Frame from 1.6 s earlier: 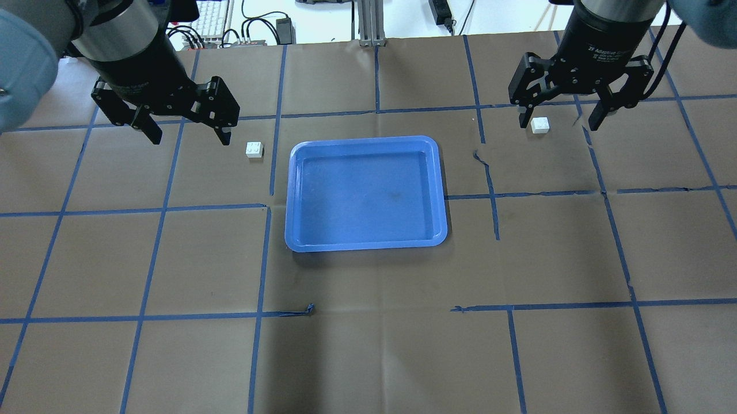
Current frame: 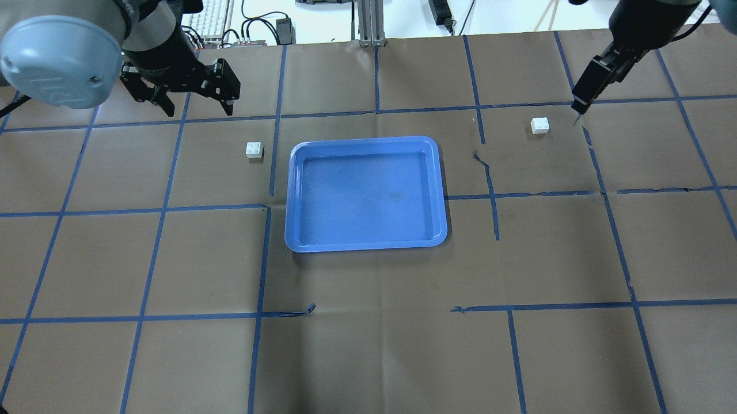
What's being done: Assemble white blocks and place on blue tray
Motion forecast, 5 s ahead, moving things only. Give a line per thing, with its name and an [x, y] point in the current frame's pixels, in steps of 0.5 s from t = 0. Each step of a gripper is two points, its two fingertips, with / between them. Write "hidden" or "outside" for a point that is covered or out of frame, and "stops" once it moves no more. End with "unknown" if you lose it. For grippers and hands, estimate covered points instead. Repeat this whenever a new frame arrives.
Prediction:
small white block: [254, 149] [254, 149] [254, 149] [254, 149] [271, 150] [290, 151] [314, 168] [339, 189] [353, 203] [357, 207] [358, 207]
small white block: [539, 125] [539, 125] [539, 125] [539, 125] [539, 125] [539, 125] [539, 124] [540, 121] [543, 107] [530, 109] [507, 125]
robot's left gripper: [176, 112]/[229, 110] [213, 119]/[255, 117] [235, 142]/[271, 141] [242, 146]/[272, 146] [248, 144]/[262, 144] [273, 144]/[288, 146] [334, 167]/[347, 176] [349, 183]/[354, 196] [357, 195]/[360, 209] [363, 199]/[365, 215] [365, 170]/[371, 207]
robot's right gripper: [578, 109]/[613, 80] [602, 104]/[603, 64] [600, 100]/[585, 63] [573, 114]/[563, 80] [550, 125]/[544, 93] [545, 136]/[539, 105] [545, 136]/[540, 113] [544, 130]/[541, 118] [550, 113]/[548, 100] [532, 109]/[530, 97] [511, 133]/[508, 120]

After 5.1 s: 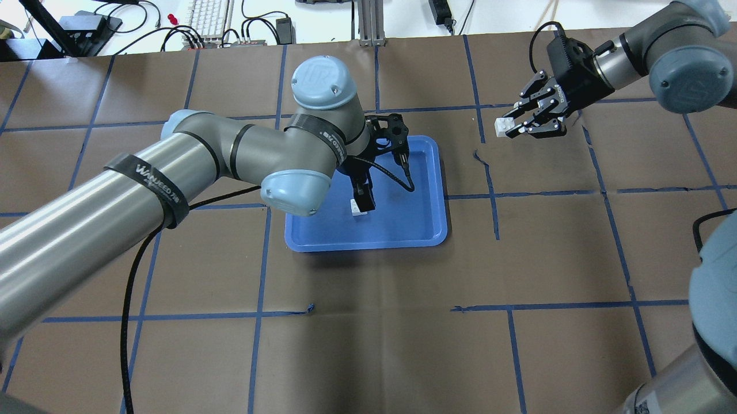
small white block: [504, 127] [450, 138] [405, 152] [391, 173] [378, 192] [376, 195] [373, 199] [372, 201] [372, 203] stops
robot's left gripper: [361, 166]/[367, 204] [298, 142]/[311, 182] [238, 136]/[281, 162] [183, 127]/[241, 132] [180, 130]/[238, 131] [181, 125]/[239, 125] [181, 123]/[239, 123] [178, 122]/[237, 122] [175, 121]/[234, 121] stops
robot's right gripper: [507, 135]/[504, 122] [456, 147]/[454, 133] [401, 160]/[402, 146] [384, 189]/[385, 175] [380, 200]/[381, 186] [375, 206]/[376, 192] [373, 207]/[374, 194] [374, 209]/[375, 195] stops

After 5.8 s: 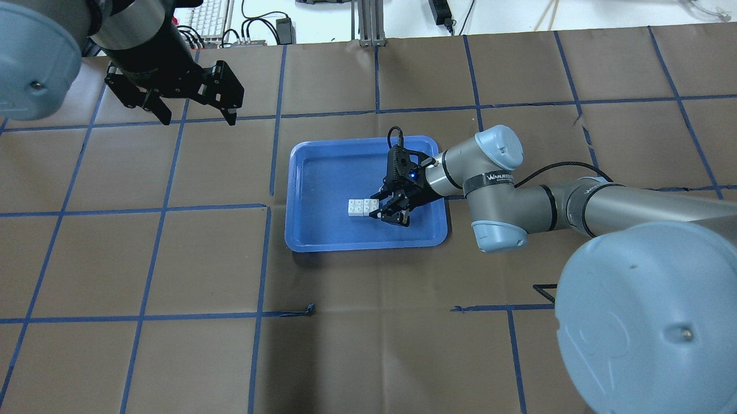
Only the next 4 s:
robot's right gripper: [372, 215]/[374, 200] [372, 216]/[374, 199] [372, 217]/[374, 195] [372, 203]/[378, 168] [385, 185]/[392, 150] [423, 161]/[441, 131] [476, 141]/[514, 120] [511, 130]/[567, 121] [518, 126]/[579, 121]

